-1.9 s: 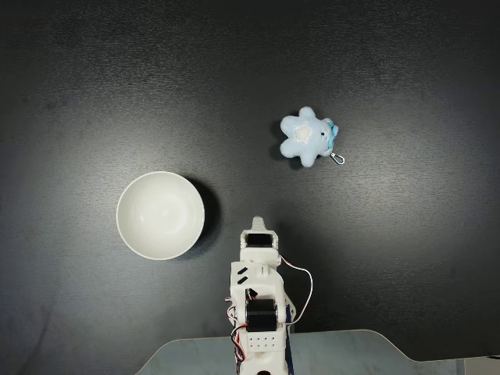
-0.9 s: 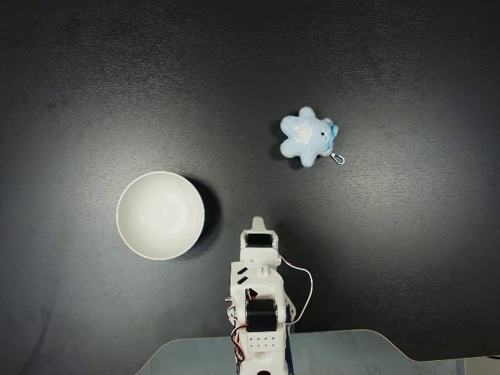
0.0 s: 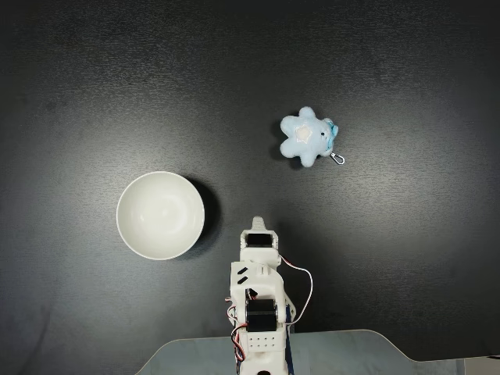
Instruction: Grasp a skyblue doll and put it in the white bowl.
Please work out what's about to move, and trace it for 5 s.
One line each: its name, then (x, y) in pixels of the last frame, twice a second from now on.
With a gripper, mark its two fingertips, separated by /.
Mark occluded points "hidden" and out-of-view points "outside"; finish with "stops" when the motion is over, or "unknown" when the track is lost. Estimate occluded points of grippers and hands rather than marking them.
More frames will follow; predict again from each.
white robot gripper: (258, 217)/(258, 220) (255, 195)/(255, 198) (253, 172)/(253, 176) (250, 150)/(250, 153) (275, 155)/(276, 158) (300, 160)/(301, 163) (314, 162)/(316, 165) (312, 159)/(315, 163) (307, 153)/(315, 159) (296, 140)/(315, 154) (285, 127)/(315, 148)

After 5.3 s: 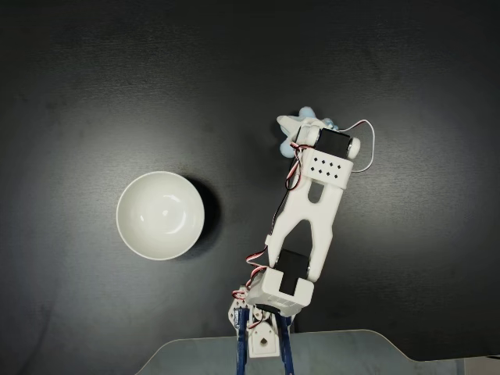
sky-blue plush doll: (308, 137) (308, 137) (308, 137) (308, 137) (308, 137) (308, 137) (306, 137) (311, 143) (312, 156) (309, 172) (256, 207)
white robot gripper: (278, 119)/(316, 145) (288, 125)/(326, 148) (296, 115)/(326, 150) (296, 112)/(324, 150) (294, 110)/(321, 151) (292, 109)/(319, 151) (290, 115)/(317, 152) (300, 133)/(316, 153) (307, 147)/(312, 156) (306, 152)/(306, 162) (251, 195)/(253, 202)

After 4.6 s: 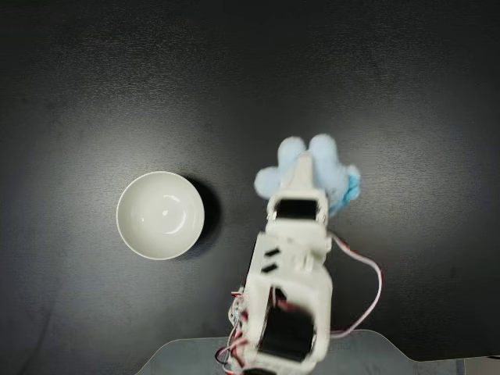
sky-blue plush doll: (308, 175) (244, 215) (180, 254) (144, 263) (135, 247) (140, 232) (151, 222) (150, 221) (149, 219) stops
white robot gripper: (306, 153)/(305, 163) (237, 205)/(240, 211) (167, 257)/(176, 259) (127, 269)/(139, 271) (115, 251)/(129, 254) (122, 234)/(134, 240) (135, 222)/(145, 229) (129, 219)/(147, 228) (116, 216)/(147, 228) (134, 209)/(165, 225) (192, 194)/(209, 219)

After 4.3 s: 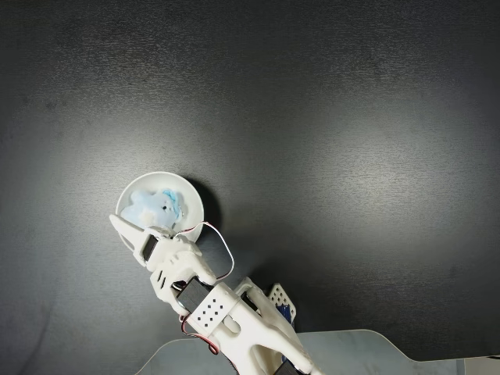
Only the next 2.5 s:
white robot gripper: (110, 216)/(147, 228) (169, 200)/(191, 222) (227, 185)/(235, 215) (262, 184)/(261, 211) (260, 205)/(261, 212) (259, 202)/(259, 209)

